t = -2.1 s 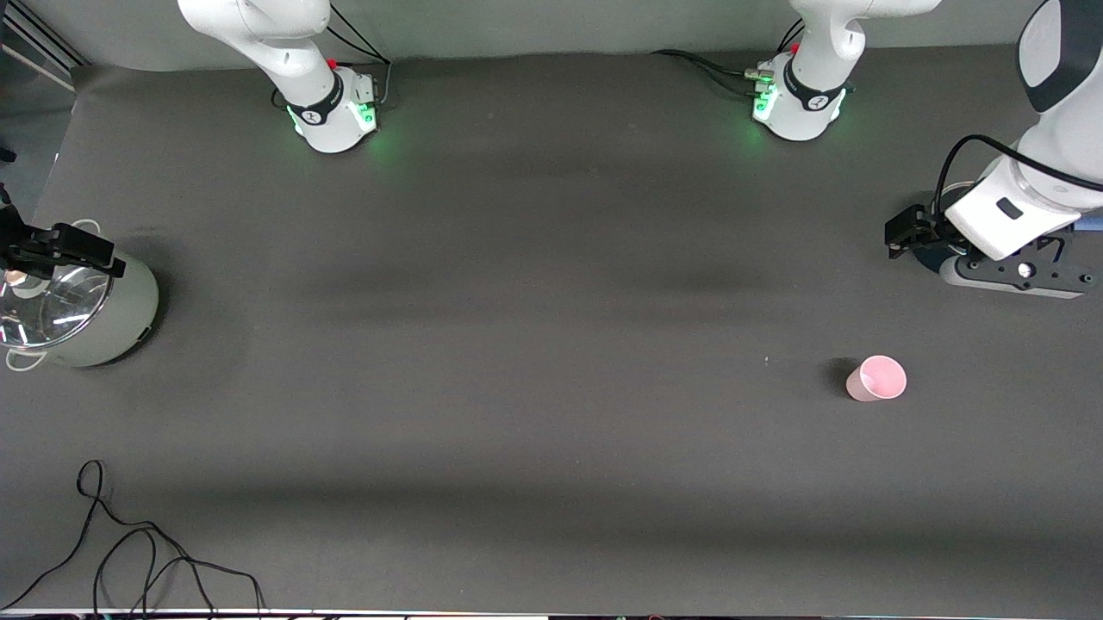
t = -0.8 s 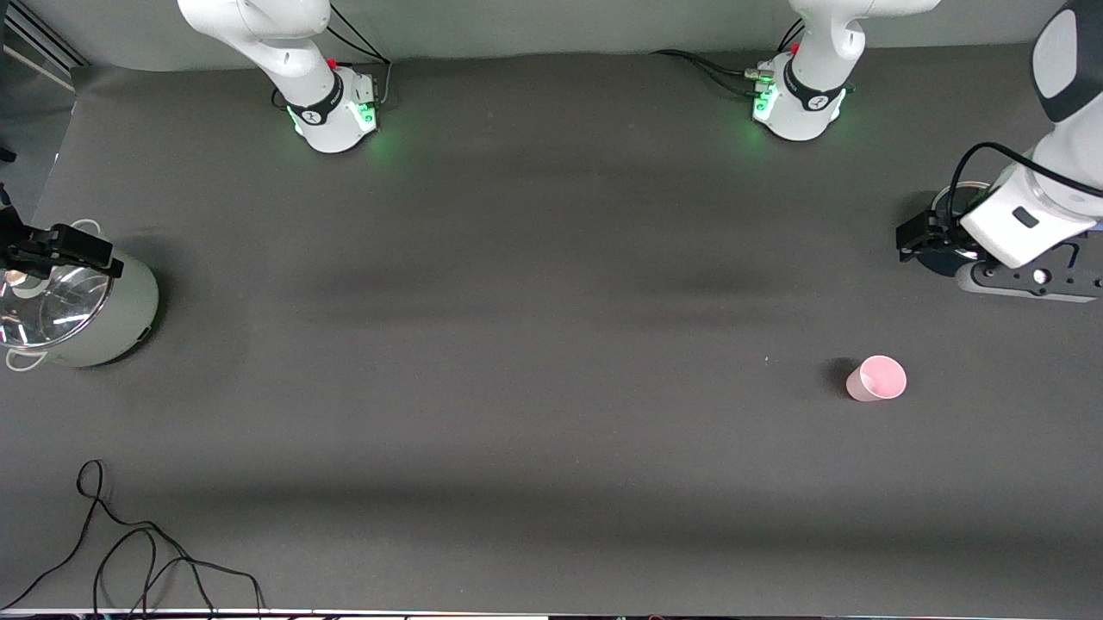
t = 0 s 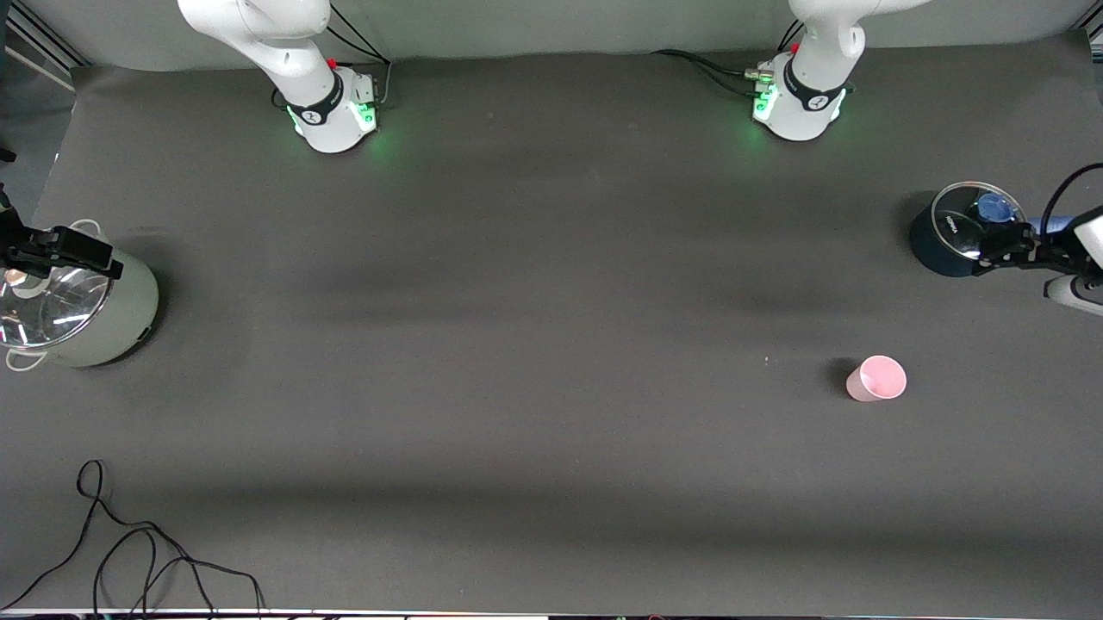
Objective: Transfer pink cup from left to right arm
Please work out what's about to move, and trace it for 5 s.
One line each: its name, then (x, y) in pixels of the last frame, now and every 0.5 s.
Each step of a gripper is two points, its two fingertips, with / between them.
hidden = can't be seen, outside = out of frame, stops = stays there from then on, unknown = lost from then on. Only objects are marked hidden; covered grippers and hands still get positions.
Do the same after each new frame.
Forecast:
pink cup: (875, 379) (875, 379) (875, 379) (875, 379) (875, 379) (875, 379) (868, 385) (852, 396) (795, 427) (691, 453) (581, 435)
robot's left gripper: (977, 270)/(1043, 290) (991, 303)/(1035, 347) (944, 326)/(962, 375) (896, 337)/(905, 382) (894, 344)/(903, 390) (887, 354)/(896, 400) (877, 363)/(884, 399) (860, 376)/(866, 411) (798, 408)/(805, 446) (691, 436)/(704, 475) (569, 415)/(585, 453)

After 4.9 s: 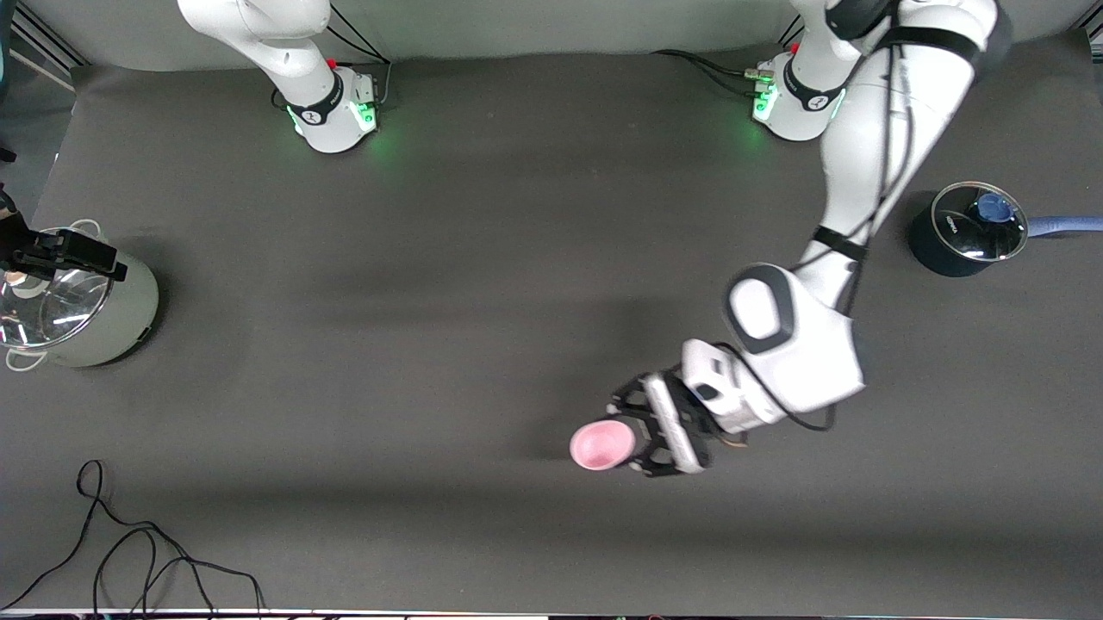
pink cup: (603, 444) (510, 405) (447, 366) (412, 344) (396, 332) stops
robot's left gripper: (598, 424)/(614, 463) (508, 386)/(526, 423) (446, 347)/(466, 382) (406, 319)/(426, 355) (390, 308)/(411, 343) stops
robot's right gripper: (56, 273)/(122, 274) (59, 274)/(125, 274) (70, 275)/(136, 275) (85, 280)/(151, 279) (169, 293)/(234, 295) (265, 285)/(328, 287) (295, 286)/(358, 290) (304, 301)/(365, 306) (314, 316)/(374, 321) (332, 329)/(391, 334) (345, 333)/(382, 336)

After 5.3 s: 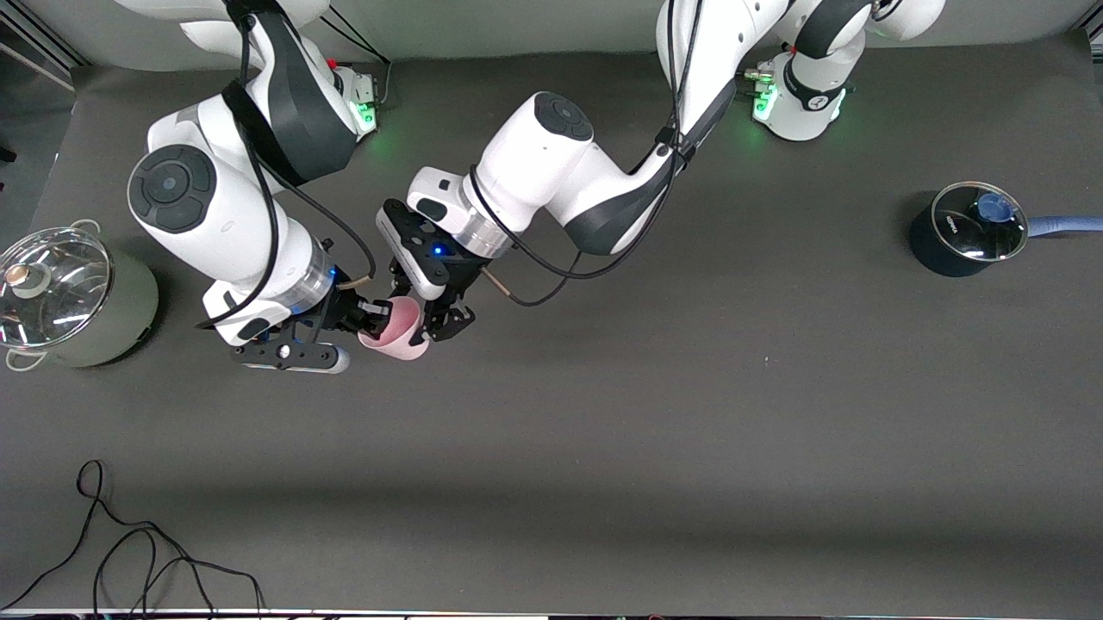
pink cup: (393, 329) (393, 329) (374, 336) (354, 344) (252, 343) (142, 341) (136, 360) (176, 392) (199, 405) (212, 408) (210, 406)
robot's left gripper: (390, 307)/(411, 341) (390, 306)/(411, 341) (393, 303)/(423, 352) (397, 308)/(429, 358) (462, 368)/(500, 416) (589, 428)/(633, 476) (784, 460)/(828, 514) (927, 425)/(972, 479) (965, 367)/(1022, 406) (952, 307)/(1015, 330) (903, 284)/(972, 306)
robot's right gripper: (364, 333)/(378, 334) (371, 334)/(374, 334) (367, 335)/(370, 336) (344, 344)/(347, 344) (220, 349)/(223, 349) (115, 346)/(118, 345) (117, 367)/(119, 366) (156, 401)/(159, 400) (187, 412)/(189, 411) (189, 414)/(196, 413) (138, 428)/(180, 418)

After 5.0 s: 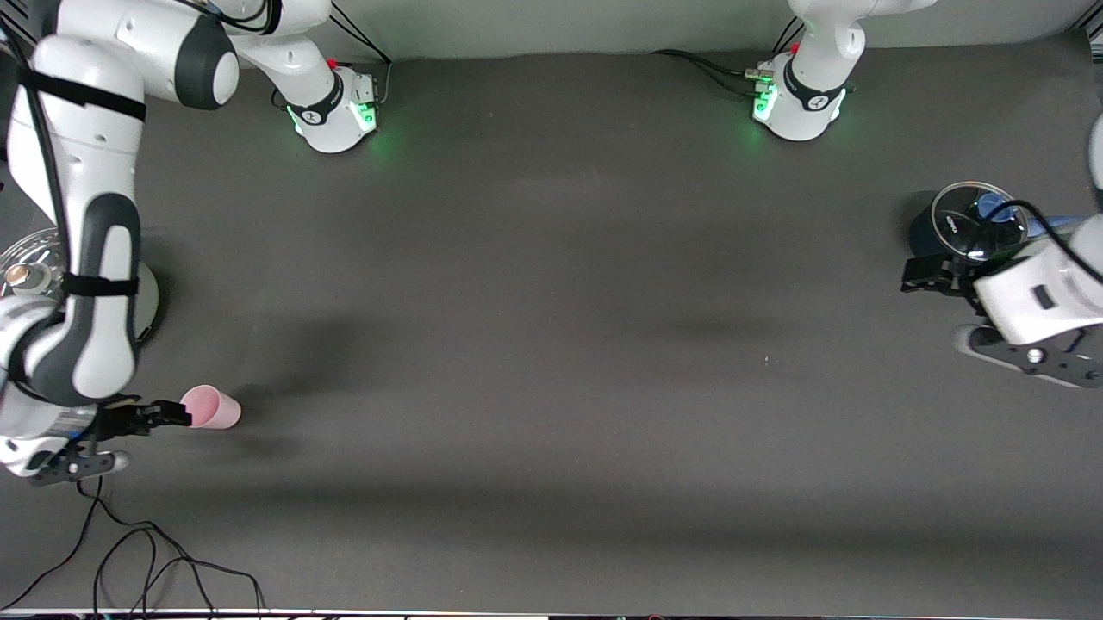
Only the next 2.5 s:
robot's left gripper: (906, 285)/(976, 306) (905, 277)/(976, 298) (902, 265)/(974, 275) (887, 237)/(958, 242) (883, 236)/(951, 238) (889, 250)/(956, 251)
robot's right gripper: (145, 428)/(184, 420) (62, 382)/(119, 369) (56, 320)/(120, 307) (62, 301)/(127, 292) (59, 279)/(123, 277) (59, 279)/(123, 278)

